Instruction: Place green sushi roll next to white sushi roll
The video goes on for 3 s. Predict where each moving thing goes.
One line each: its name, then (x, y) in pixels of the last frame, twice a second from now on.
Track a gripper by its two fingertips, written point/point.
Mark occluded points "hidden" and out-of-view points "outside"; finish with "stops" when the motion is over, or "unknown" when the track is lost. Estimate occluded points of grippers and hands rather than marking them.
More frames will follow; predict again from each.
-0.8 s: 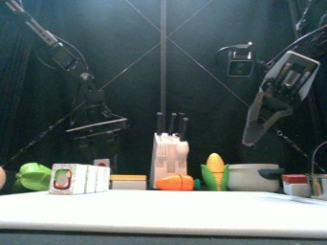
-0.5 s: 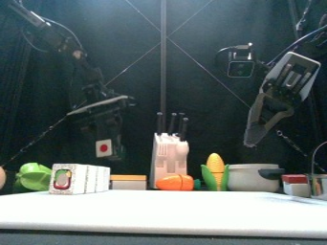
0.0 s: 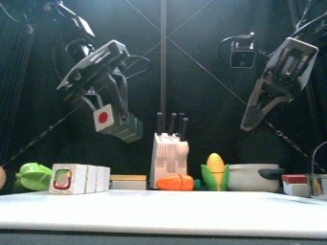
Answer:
green sushi roll: (118, 125) (124, 142) (130, 157) (130, 162) (132, 164) (133, 163) (127, 173)
left gripper: (104, 124)/(126, 119) (109, 141)/(135, 136) (113, 156)/(144, 152) (113, 157)/(144, 155) (114, 157)/(145, 154) (115, 156)/(146, 153) (108, 161)/(144, 154)

